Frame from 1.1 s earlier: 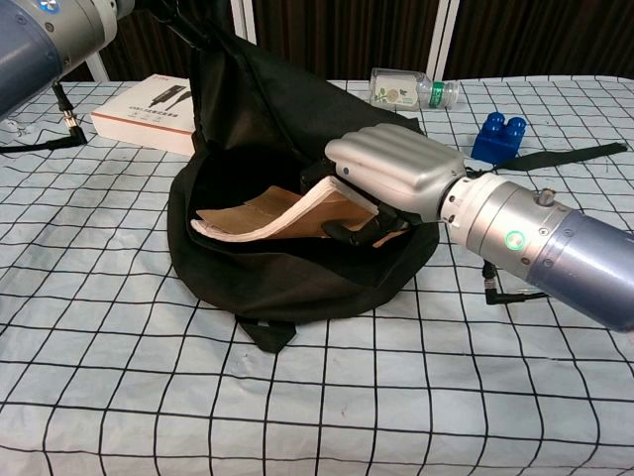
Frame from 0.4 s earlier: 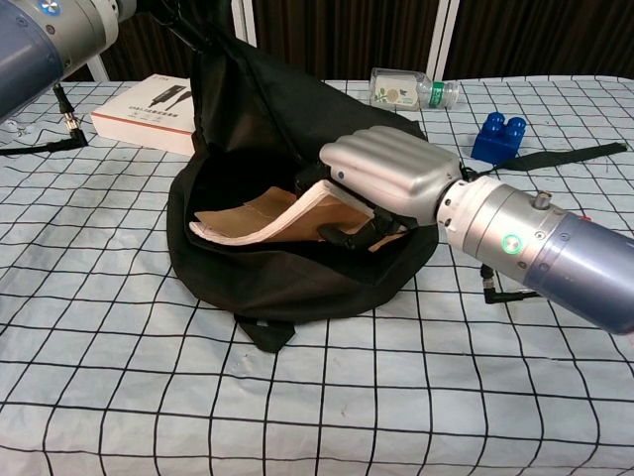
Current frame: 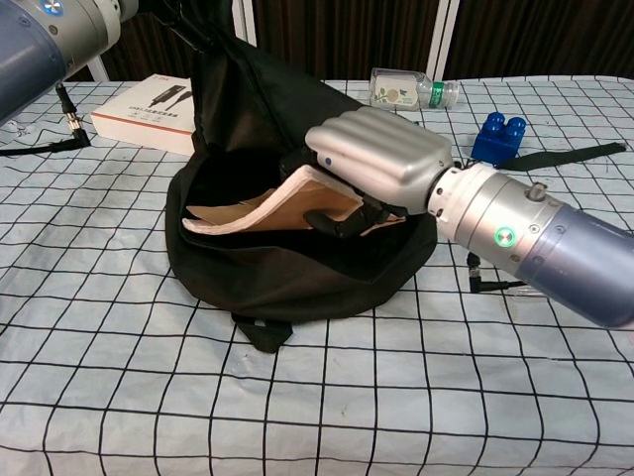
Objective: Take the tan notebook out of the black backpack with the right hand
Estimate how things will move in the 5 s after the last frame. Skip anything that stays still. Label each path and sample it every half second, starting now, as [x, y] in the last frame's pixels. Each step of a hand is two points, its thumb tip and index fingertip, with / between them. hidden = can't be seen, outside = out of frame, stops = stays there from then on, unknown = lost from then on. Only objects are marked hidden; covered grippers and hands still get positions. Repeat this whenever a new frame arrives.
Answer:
tan notebook: [292, 205] [295, 186] [349, 169] [428, 96] [515, 57] [565, 1] [618, 8] [632, 38] [632, 89] [632, 134] [632, 164]
black backpack: [296, 198] [296, 197] [296, 198] [297, 199] [300, 201] [304, 206] [307, 210] stops
left robot hand: [210, 51]/[222, 37] [206, 41]/[219, 28] [208, 51]/[221, 37] [208, 56]/[222, 41] [207, 68]/[226, 50] [198, 80]/[225, 46] [184, 64]/[197, 8] [96, 46]/[102, 0] [39, 59]/[36, 0] [28, 67]/[19, 0] [25, 67]/[16, 0]
right robot hand: [305, 215]/[285, 180] [310, 184]/[288, 146] [372, 148]/[350, 106] [464, 46]/[443, 12] [553, 6]/[530, 0] outside outside outside outside outside [632, 138]/[614, 114]

